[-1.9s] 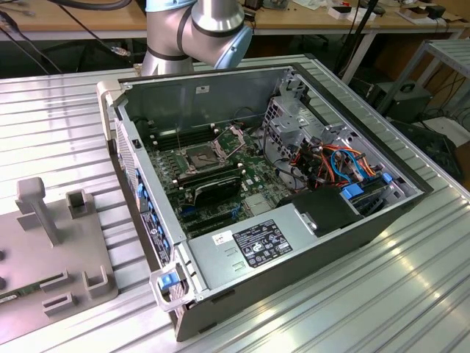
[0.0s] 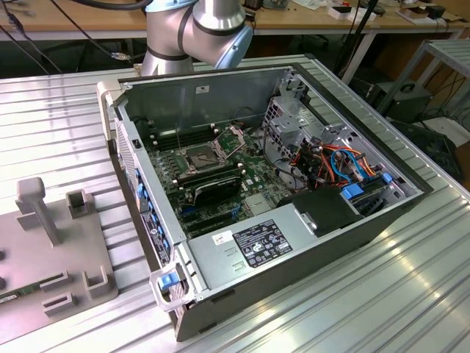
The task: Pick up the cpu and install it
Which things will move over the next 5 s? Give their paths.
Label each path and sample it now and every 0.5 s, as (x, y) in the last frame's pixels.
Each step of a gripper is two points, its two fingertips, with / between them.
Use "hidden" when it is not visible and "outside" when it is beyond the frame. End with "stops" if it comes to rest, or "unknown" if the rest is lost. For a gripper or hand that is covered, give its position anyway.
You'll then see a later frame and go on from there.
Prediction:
silver square CPU chip: hidden hidden hidden hidden (3, 183) (12, 180) (21, 176) (28, 174) (34, 172) (40, 171) (47, 170)
gripper: outside outside outside (5, 185)/outside (19, 182)/outside (36, 178)/outside (48, 176)/(2, 185) (59, 173)/(15, 182) (69, 171)/(26, 180) (73, 170)/(31, 179) (74, 170)/(31, 179)

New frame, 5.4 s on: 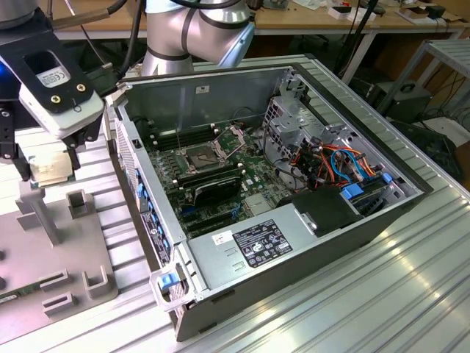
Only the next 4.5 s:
silver square CPU chip: (51, 168) (59, 167) (67, 165) (74, 164) (77, 163) (77, 163) (84, 160) (89, 159) stops
gripper: (77, 170)/(34, 178) (84, 168)/(43, 176) (92, 166)/(51, 174) (99, 165)/(59, 173) (100, 164)/(61, 172) (100, 164)/(60, 172) (109, 161)/(70, 168) (112, 160)/(74, 167) stops

